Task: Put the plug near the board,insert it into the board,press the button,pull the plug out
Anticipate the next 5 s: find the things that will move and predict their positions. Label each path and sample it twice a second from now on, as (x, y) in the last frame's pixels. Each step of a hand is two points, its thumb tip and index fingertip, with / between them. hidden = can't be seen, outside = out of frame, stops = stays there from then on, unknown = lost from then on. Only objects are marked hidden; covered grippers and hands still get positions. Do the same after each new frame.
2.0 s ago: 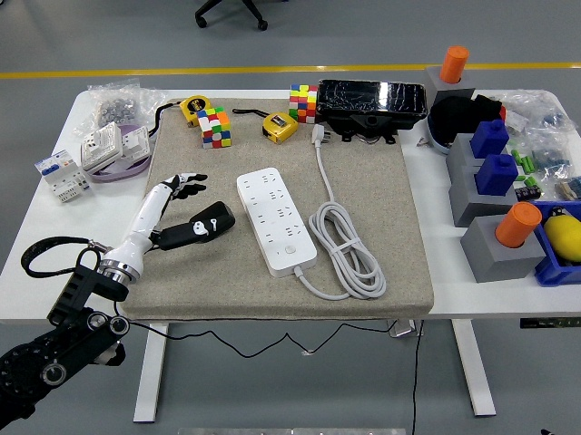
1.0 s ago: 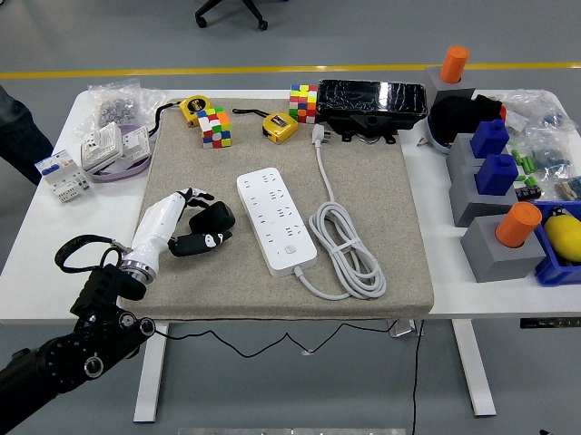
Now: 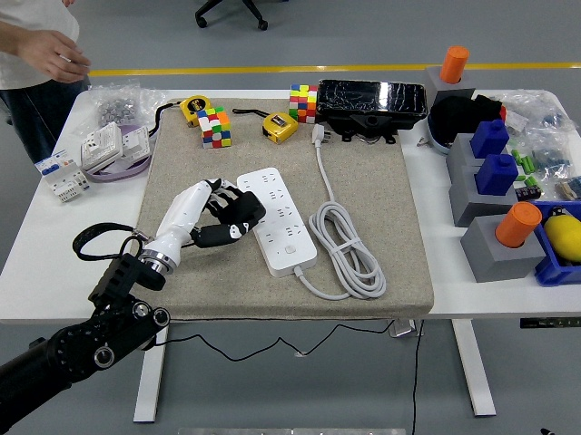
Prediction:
black power adapter plug: (242, 213) (254, 216) (247, 214) (248, 215) (244, 218) (244, 220) (243, 222) (244, 222) (244, 222) (244, 221) (249, 219)
left robot hand: (255, 222)/(241, 195) (268, 226)/(255, 199) (261, 224)/(249, 197) (261, 225)/(249, 198) (256, 229)/(245, 201) (255, 232)/(245, 203) (255, 236)/(247, 196) (256, 225)/(243, 182) (253, 234)/(238, 195) (260, 244)/(242, 207) (274, 245)/(255, 207)
human hand: (80, 52)/(91, 63) (104, 51)/(118, 58) (136, 71)/(153, 73) (207, 152)/(228, 166) (222, 175)/(241, 184) (226, 181)/(247, 191) (221, 178)/(246, 190) (218, 175)/(245, 191) (217, 173)/(245, 192) stops

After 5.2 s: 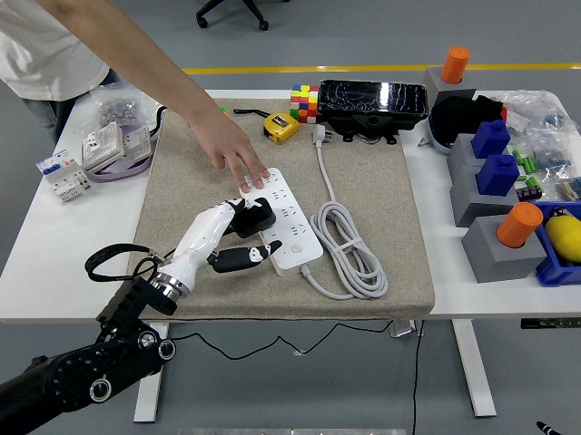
left robot hand: (281, 243)/(261, 205) (294, 237)/(283, 206) (294, 233)/(281, 204) (313, 222)/(303, 189) (318, 263)/(312, 231) (297, 287)/(302, 243) (287, 294)/(297, 249) (296, 283)/(303, 241) (285, 237)/(285, 208) (274, 197)/(268, 181) (291, 224)/(288, 206)

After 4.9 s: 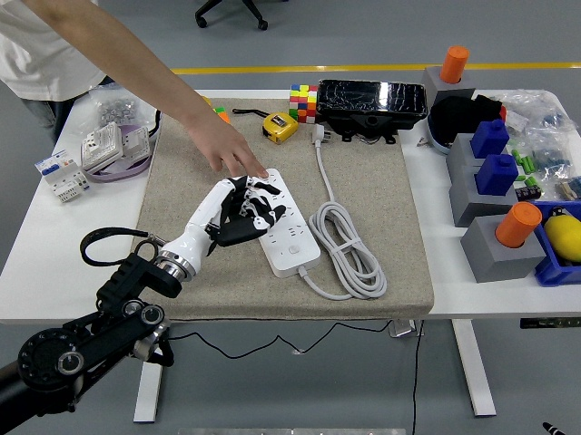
black power adapter plug: (251, 216) (251, 216) (251, 216) (251, 216) (251, 216) (251, 216) (251, 215) (251, 215) (256, 204) (232, 212) (219, 218)
left robot hand: (284, 208)/(280, 192) (302, 265)/(302, 238) (295, 280)/(297, 247) (297, 275)/(297, 241) (293, 237)/(290, 206) (275, 207)/(267, 183) (266, 222)/(257, 197) (266, 223)/(257, 197) (271, 212)/(261, 187) (246, 220)/(236, 193) (234, 224)/(223, 198)
human hand: (216, 170)/(245, 192) (216, 169)/(245, 192) (216, 169)/(245, 192) (216, 169)/(245, 192) (217, 169)/(246, 192) (216, 169)/(245, 192) (216, 169)/(245, 192) (216, 169)/(245, 192) (217, 170)/(245, 192) (216, 170)/(245, 192) (177, 136)/(196, 141)

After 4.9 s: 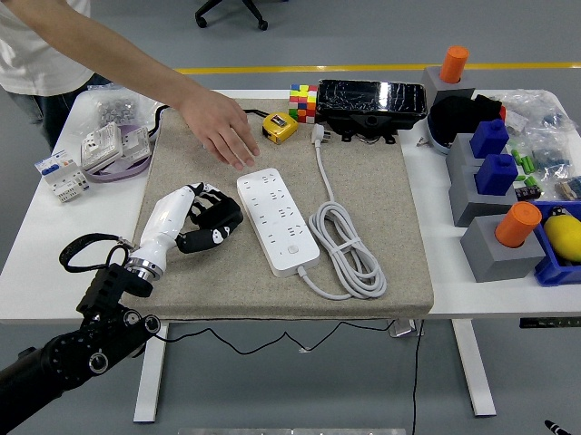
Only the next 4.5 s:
black power adapter plug: (221, 217) (214, 222) (212, 226) stops
left robot hand: (236, 223)/(224, 198) (228, 230)/(216, 202) (227, 230)/(209, 179) (208, 176)/(181, 141) (188, 155)/(165, 130) (178, 144)/(157, 121) (175, 137)/(154, 116) stops
right robot hand: (546, 421)/(569, 433) (546, 421)/(569, 433) (546, 419)/(570, 433) (547, 416)/(571, 433) (550, 417)/(573, 433) (557, 419)/(578, 433) (560, 418)/(579, 433) stops
human hand: (218, 156)/(241, 169) (15, 57)/(20, 32) (72, 30)/(82, 39) outside outside outside outside outside outside outside

